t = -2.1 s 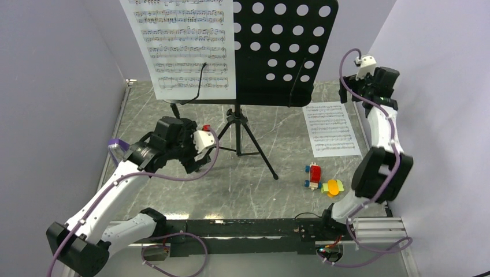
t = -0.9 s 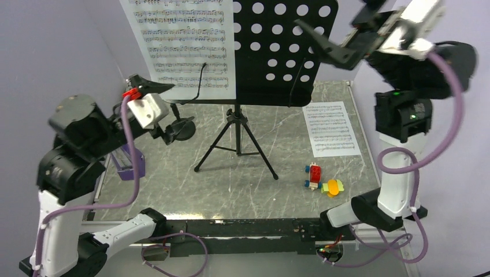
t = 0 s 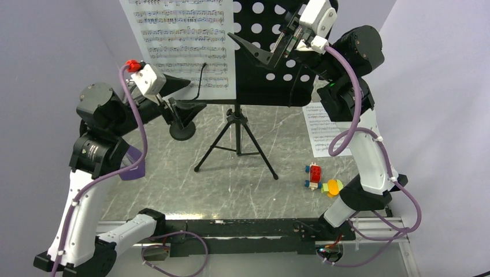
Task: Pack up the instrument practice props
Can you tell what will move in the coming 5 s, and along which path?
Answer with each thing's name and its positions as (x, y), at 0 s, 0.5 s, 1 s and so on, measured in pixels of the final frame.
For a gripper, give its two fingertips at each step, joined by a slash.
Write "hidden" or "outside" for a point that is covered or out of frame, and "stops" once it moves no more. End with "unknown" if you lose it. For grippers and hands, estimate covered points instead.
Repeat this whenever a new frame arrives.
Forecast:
sheet music page: (186, 43) (186, 43) (186, 43) (184, 43) (184, 44) (181, 46) (177, 49) (177, 54) (179, 46) (210, 24) (284, 20)
robot's left gripper: (190, 81)/(205, 102) (199, 80)/(210, 98) (205, 87)/(212, 102) (206, 91)/(211, 102) (206, 93)/(210, 101) (207, 97)/(208, 100) (206, 96)/(207, 99) (205, 95)/(207, 99) (204, 94)/(207, 99) (201, 91)/(207, 102) (175, 69)/(197, 97)
robot's right gripper: (229, 31)/outside (221, 26)/outside (214, 26)/outside (210, 28)/outside (211, 21)/outside (202, 30)/outside (201, 54)/(219, 3) (195, 49)/(206, 15) (203, 26)/(203, 26) outside outside

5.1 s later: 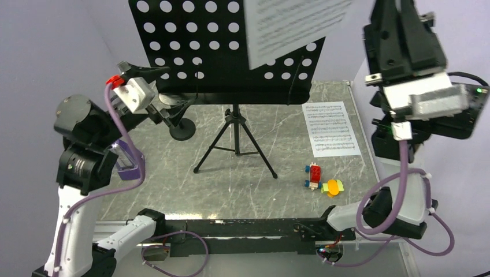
sheet music page: (295, 19) (362, 28) (358, 63) (350, 99) (334, 128) (330, 126) (329, 130) (328, 132) (329, 125) stops
robot's left gripper: (170, 68)/(194, 96) (181, 75)/(197, 113) (216, 84)/(221, 121) (210, 89)/(218, 127) (190, 117)/(199, 152) (201, 156)/(203, 183) (208, 156)/(211, 179) (203, 153)/(208, 174) stops
robot's right gripper: outside outside (483, 26)/(484, 26) (380, 86)/(380, 86) (341, 110)/(341, 110) (335, 100)/(335, 100) (334, 108)/(334, 107) (333, 109)/(334, 109) (335, 100)/(335, 100) (333, 108)/(334, 108) (337, 106)/(338, 105)

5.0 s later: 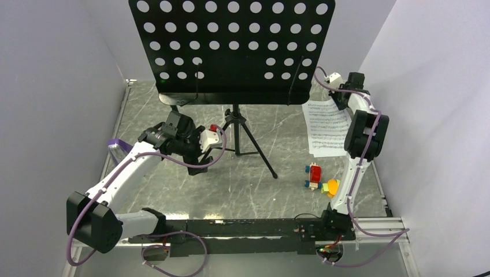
black perforated music stand: (234, 77) (234, 77) (234, 77) (233, 76) (231, 76) (232, 75) (237, 75) (242, 76) stops
robot's left gripper: (202, 150)/(207, 170) (199, 149)/(205, 170) (203, 137)/(212, 156) (211, 134)/(218, 147) (218, 137)/(222, 145) (221, 136)/(222, 138) (228, 132)/(230, 135) (226, 140)/(233, 154) (222, 144)/(229, 157) (212, 151)/(220, 164) (211, 158)/(216, 173)
robot's right gripper: (337, 106)/(338, 105) (330, 109)/(343, 101) (321, 99)/(337, 90) (267, 151)/(273, 139) (252, 151)/(254, 138) (253, 141)/(256, 135) (256, 134)/(262, 126) (265, 148)/(274, 131) (276, 150)/(285, 137) (284, 158)/(295, 146) (274, 167)/(278, 145)

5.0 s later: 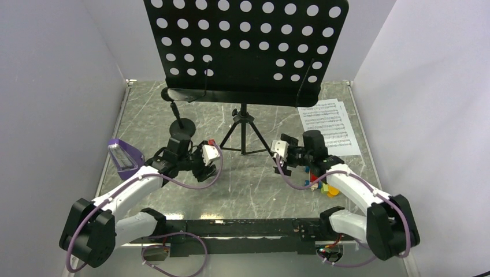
black perforated music stand: (244, 76) (255, 76) stops
robot's left gripper: (212, 159)/(216, 173) (224, 167)/(225, 183) (237, 172)/(235, 189) (220, 131)/(226, 152) (230, 103)/(234, 119) (239, 95)/(241, 109) (244, 102)/(244, 115) (246, 103)/(245, 114) (247, 104)/(247, 110) (246, 105)/(247, 111) (245, 108)/(247, 113)
robot's right gripper: (274, 166)/(278, 144) (274, 151)/(277, 130) (270, 132)/(272, 112) (281, 131)/(286, 110) (280, 134)/(287, 112) (278, 134)/(286, 112) (275, 136)/(283, 114) (274, 137)/(281, 116) (273, 139)/(280, 118) (270, 141)/(276, 120) (270, 139)/(275, 118)

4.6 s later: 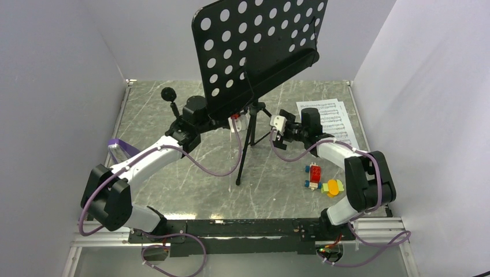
black microphone on round base: (178, 115) (178, 115) (178, 115) (178, 115) (178, 115) (176, 115) (174, 118) (172, 121) stops
robot's left gripper: (246, 106)/(247, 111) (245, 108)/(247, 113) (245, 108)/(246, 110) (242, 109)/(242, 110) (241, 113)/(241, 111) (233, 110)/(236, 103) (214, 109)/(222, 116) (217, 126)/(221, 142) (230, 103)/(233, 115) (240, 102)/(241, 112) (242, 106)/(242, 111)

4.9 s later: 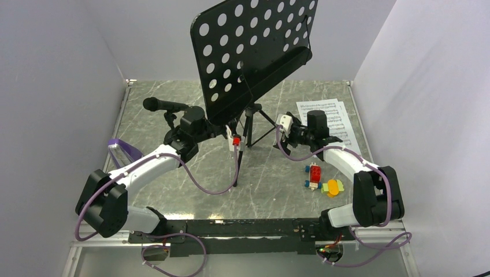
robot's left gripper: (242, 106)/(242, 111) (241, 107)/(243, 113) (241, 109)/(243, 114) (241, 107)/(242, 109) (238, 109)/(238, 109) (234, 103)/(235, 102) (217, 110)/(223, 117) (225, 108)/(231, 128) (234, 107)/(236, 125) (239, 106)/(239, 123) (239, 106)/(240, 124)

